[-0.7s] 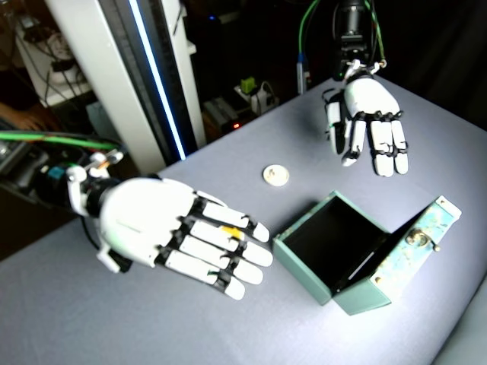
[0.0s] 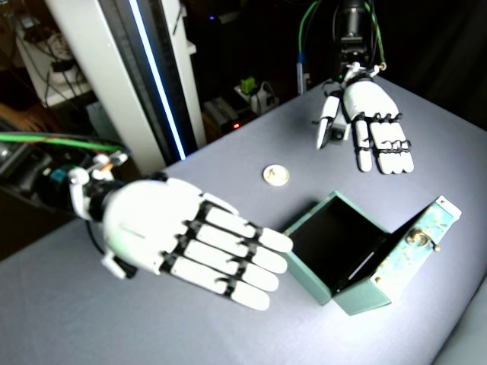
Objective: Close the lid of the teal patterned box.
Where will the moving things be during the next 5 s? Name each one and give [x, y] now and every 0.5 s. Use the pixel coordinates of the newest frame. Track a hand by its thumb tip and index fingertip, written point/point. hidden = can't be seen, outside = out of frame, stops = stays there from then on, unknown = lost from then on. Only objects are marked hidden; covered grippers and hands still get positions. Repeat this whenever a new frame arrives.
teal patterned box: [365, 252] [365, 252] [365, 252] [365, 252] [364, 251] [359, 242] [354, 231] [352, 227] [346, 224] [342, 223] [340, 224]
left robot hand: [237, 214]/[289, 246] [292, 232]/[367, 281] [347, 250]/[445, 316] [364, 259]/[450, 330] [359, 265]/[421, 329] [353, 248]/[404, 303] [338, 224]/[389, 270] [299, 213]/[344, 254] [269, 200]/[313, 241] [237, 187]/[279, 226] [208, 177]/[246, 211]
right robot hand: [319, 147]/[365, 170] [314, 161]/[355, 189] [309, 175]/[344, 208] [308, 179]/[343, 215] [308, 180]/[344, 216] [309, 178]/[347, 213] [312, 174]/[352, 206] [313, 163]/[351, 191] [307, 152]/[334, 181] [309, 141]/[332, 168] [318, 131]/[348, 155]

